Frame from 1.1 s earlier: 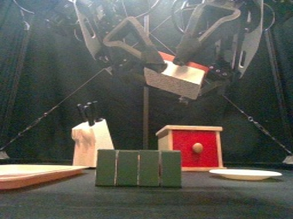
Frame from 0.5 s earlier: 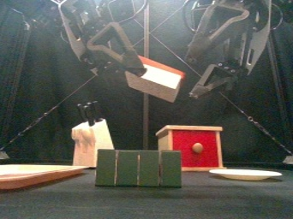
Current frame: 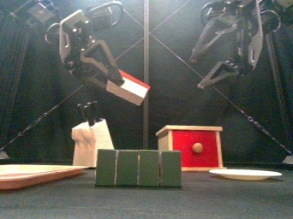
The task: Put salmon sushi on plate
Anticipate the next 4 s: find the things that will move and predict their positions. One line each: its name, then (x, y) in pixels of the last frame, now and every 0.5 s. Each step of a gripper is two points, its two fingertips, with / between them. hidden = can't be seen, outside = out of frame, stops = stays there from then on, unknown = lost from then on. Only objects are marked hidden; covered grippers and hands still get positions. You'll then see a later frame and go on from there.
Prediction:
salmon sushi toy block: (129, 88) (106, 101) (88, 106) (55, 115) (23, 134) (15, 144) (13, 147) (12, 159) (11, 162)
left gripper: (121, 84)/(111, 90) (102, 98)/(89, 99) (87, 102)/(72, 103) (56, 113)/(37, 113) (24, 137)/(2, 135) (16, 149)/(0, 146) (15, 151)/(0, 149) (20, 151)/(0, 149) (21, 151)/(0, 149)
right gripper: (191, 61)/(198, 86) (197, 57)/(205, 79) (204, 57)/(212, 79) (206, 59)/(214, 81) (206, 61)/(215, 83) stops

